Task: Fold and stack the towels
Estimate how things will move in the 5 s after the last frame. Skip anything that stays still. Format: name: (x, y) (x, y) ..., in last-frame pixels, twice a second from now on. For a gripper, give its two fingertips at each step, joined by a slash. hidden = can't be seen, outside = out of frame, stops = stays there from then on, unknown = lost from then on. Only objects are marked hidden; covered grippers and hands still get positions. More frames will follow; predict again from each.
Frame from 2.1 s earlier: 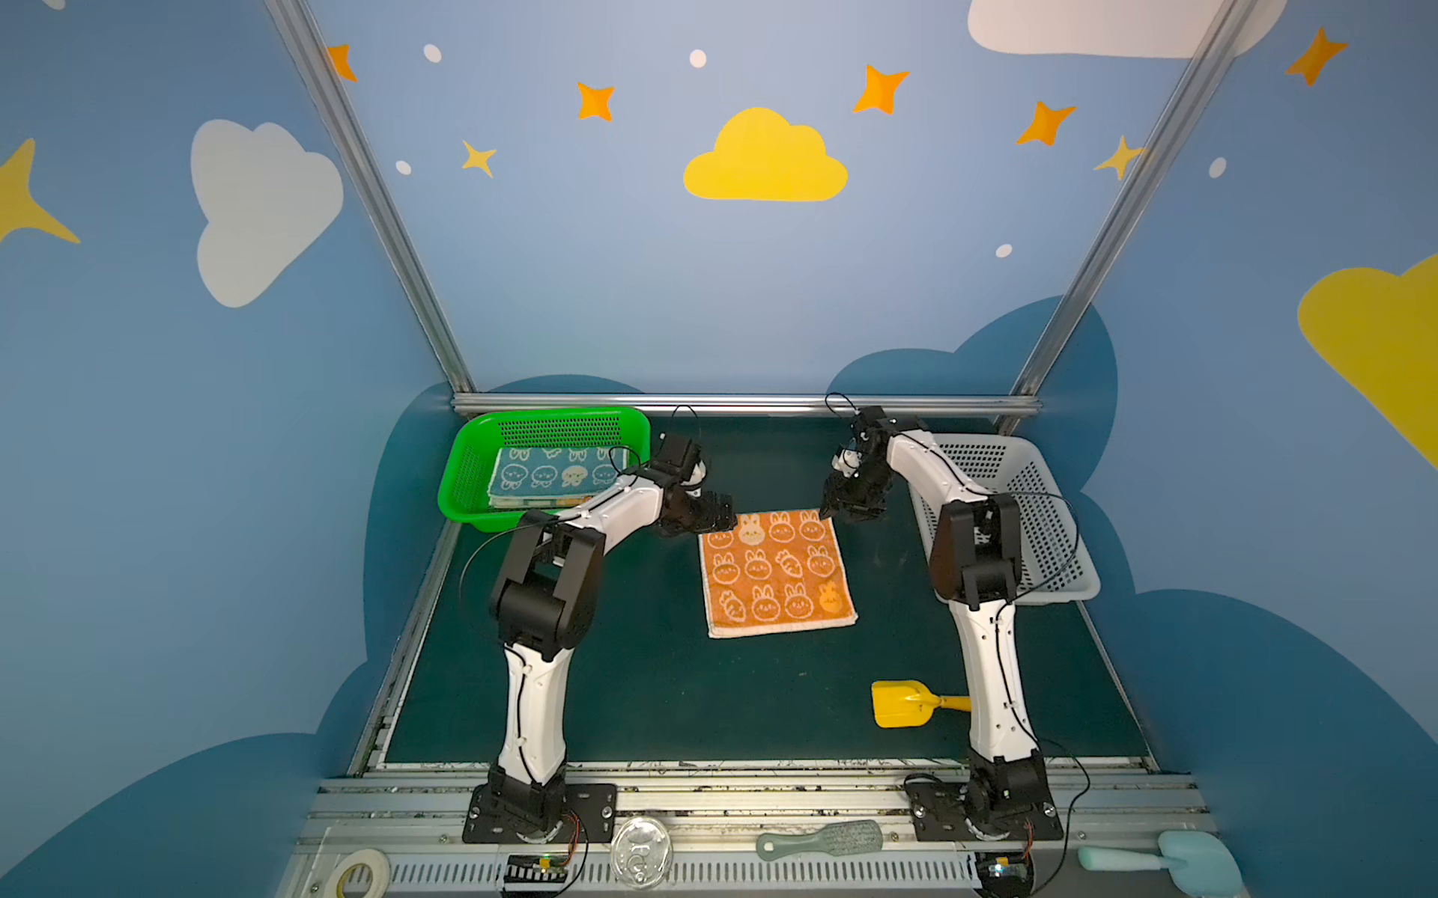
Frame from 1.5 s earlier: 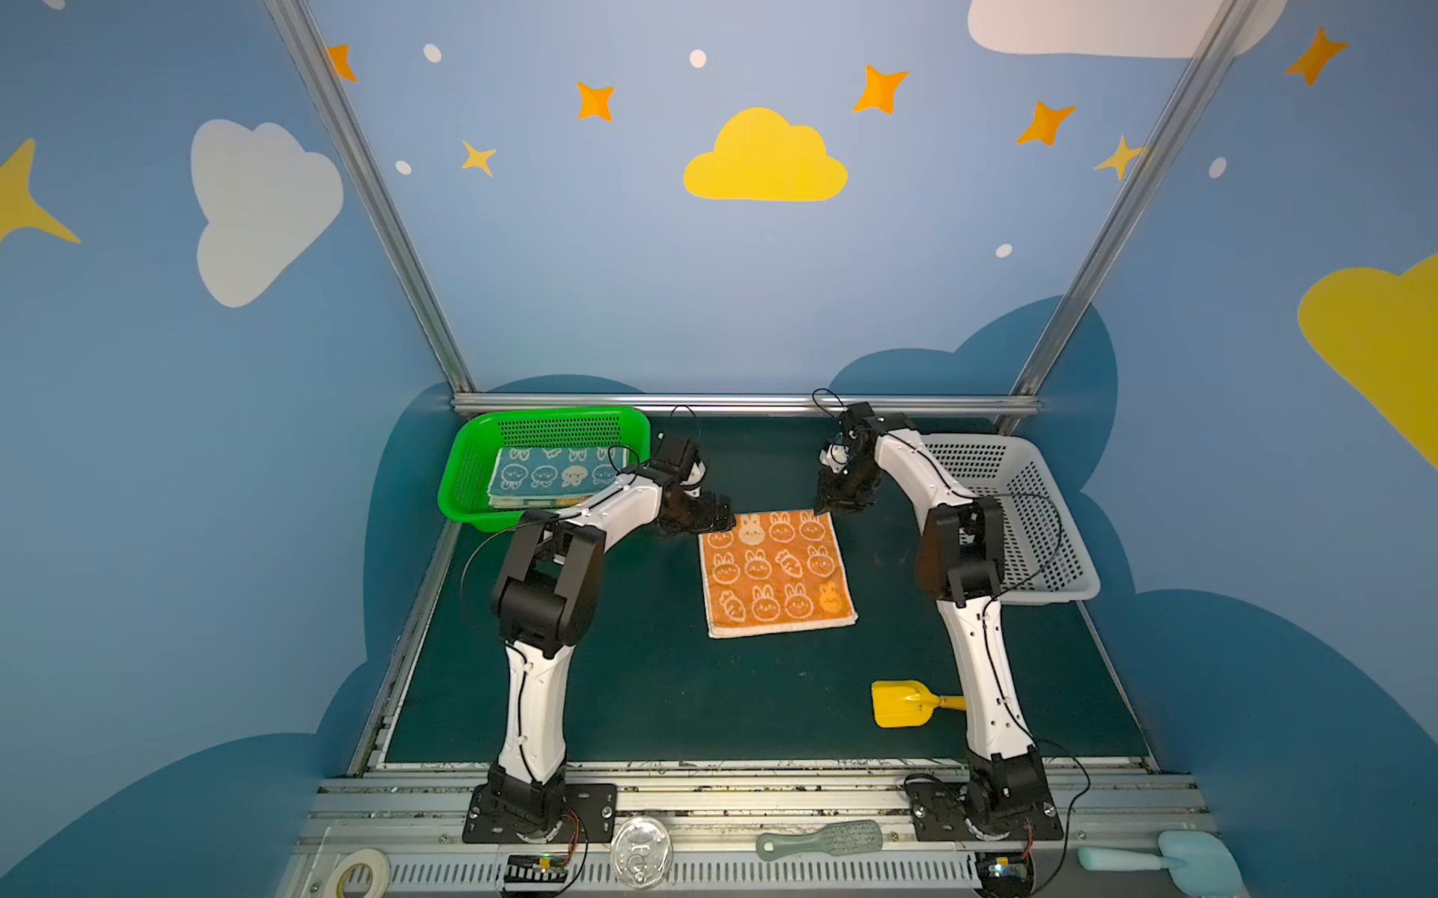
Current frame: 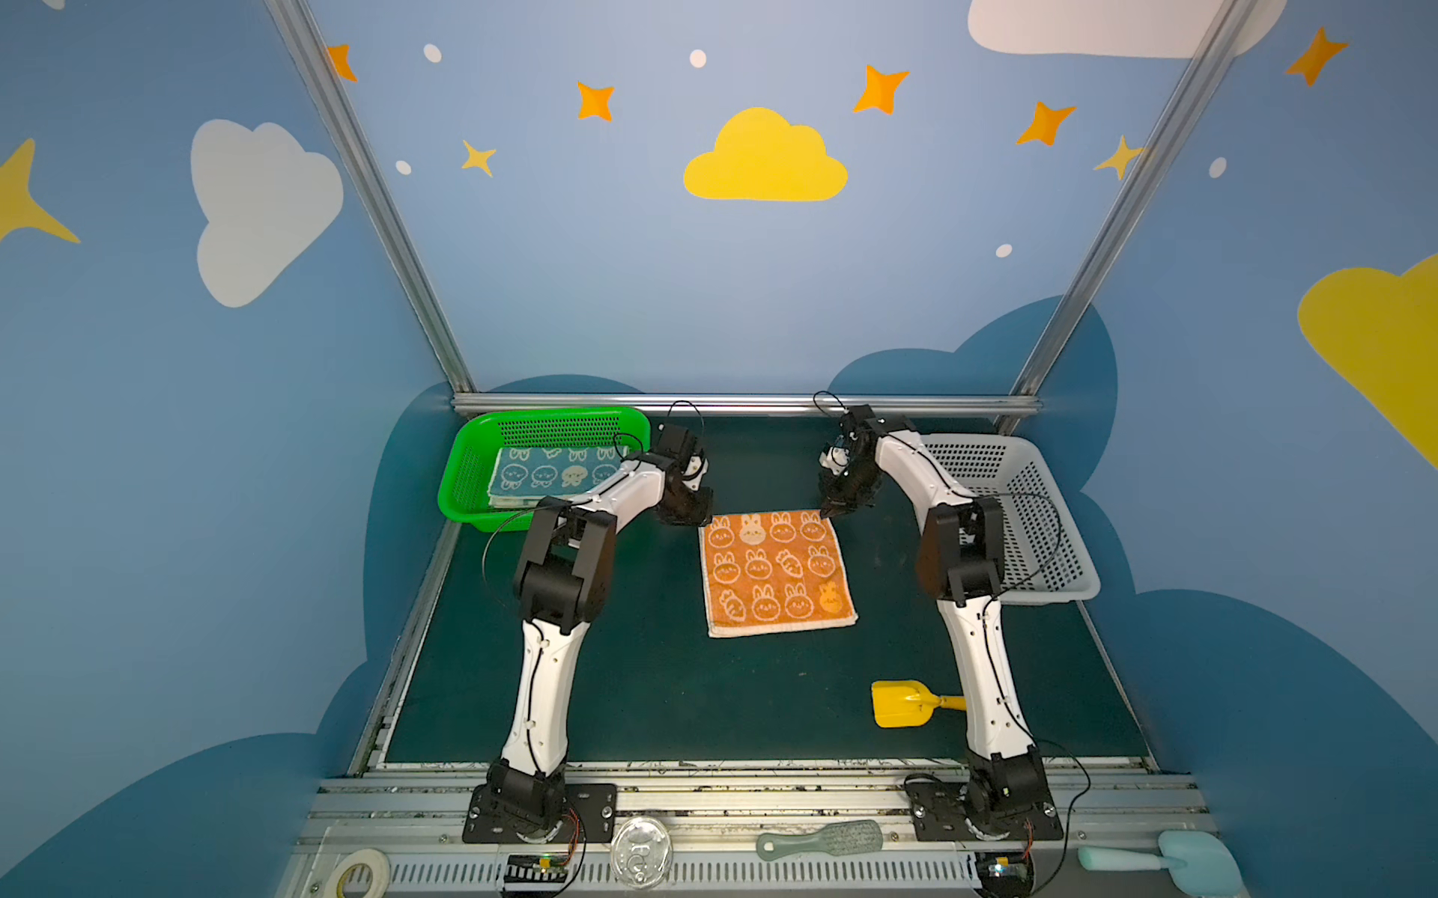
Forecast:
orange patterned towel: (775, 570) (775, 570) (778, 563) (780, 560) (786, 579) (790, 591) (793, 601) stops
robot's left gripper: (696, 518)/(709, 519) (700, 519)/(703, 519) (702, 517)/(702, 517) (703, 500)/(703, 500) (711, 544)/(711, 544) (719, 577)/(720, 577) (723, 594)/(723, 594) (725, 606)/(725, 606) (715, 588)/(744, 593) (743, 587)/(791, 592) (730, 604)/(777, 608)
robot's right gripper: (822, 515)/(822, 515) (822, 514)/(823, 514) (825, 511)/(826, 511) (836, 495)/(837, 495) (849, 540)/(849, 540) (855, 568)/(856, 568) (862, 598)/(862, 598) (859, 606)/(863, 607) (848, 599)/(868, 608) (831, 600)/(859, 619) (823, 614)/(856, 639)

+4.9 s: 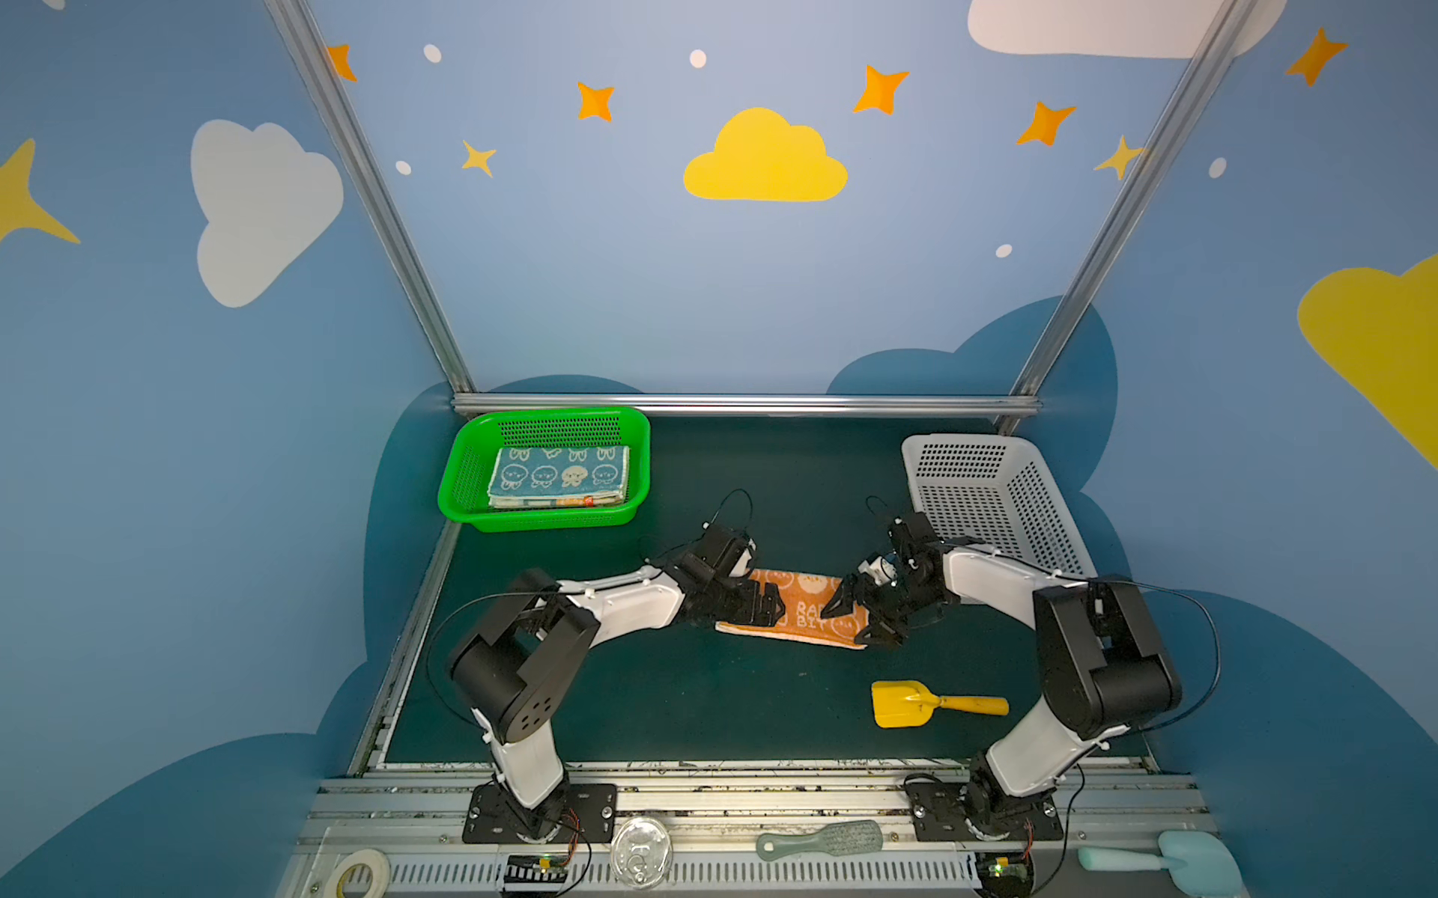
orange patterned towel: (795, 606) (795, 606) (795, 606) (793, 604) (782, 593) (712, 525) (644, 465) (594, 450) (577, 457) stops
robot's left gripper: (734, 607)/(781, 610) (706, 568)/(755, 573) (712, 601)/(755, 605) (737, 606)/(743, 606) (732, 585)/(732, 585) (686, 474)/(686, 474) (593, 446)/(594, 446) (536, 439)/(537, 439) (533, 454)/(533, 454) (523, 453)/(523, 453) (515, 467)/(517, 467)
robot's right gripper: (824, 617)/(855, 640) (844, 590)/(882, 613) (835, 613)/(874, 634) (826, 609)/(865, 633) (812, 598)/(849, 620) (776, 513)/(811, 529) (733, 485)/(769, 496) (711, 489)/(746, 495) stops

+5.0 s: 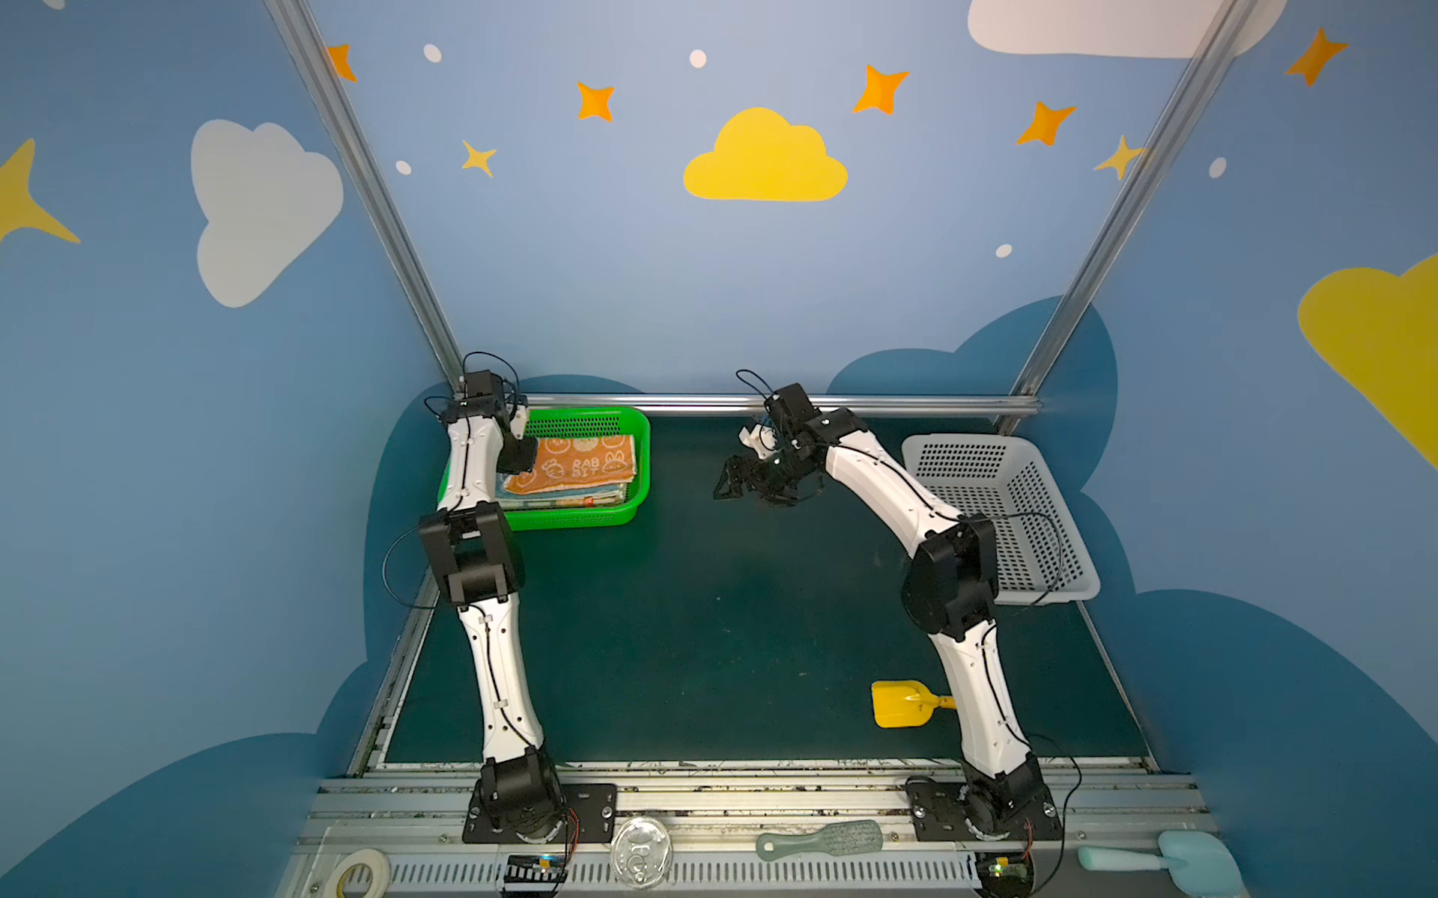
white plastic basket: (998, 516) (998, 516) (998, 516) (996, 518) (931, 509) (857, 498) (820, 492) stops
robot's left gripper: (517, 467)/(517, 467) (486, 456)/(535, 460) (584, 409)/(636, 420) (714, 464)/(759, 486) (716, 479)/(761, 502) (684, 491)/(733, 514) (672, 502)/(722, 524) (581, 511)/(638, 515) (531, 564)/(586, 555) (553, 551)/(604, 549) (559, 541)/(610, 543)
robot's right gripper: (716, 494)/(752, 501) (757, 482)/(799, 486) (887, 494)/(935, 505) (900, 521)/(929, 525) (882, 520)/(886, 520) (772, 510)/(777, 510) (721, 484)/(751, 492) (844, 434)/(898, 447) (946, 555)/(1003, 572) (928, 550)/(983, 561) (924, 542)/(977, 552)

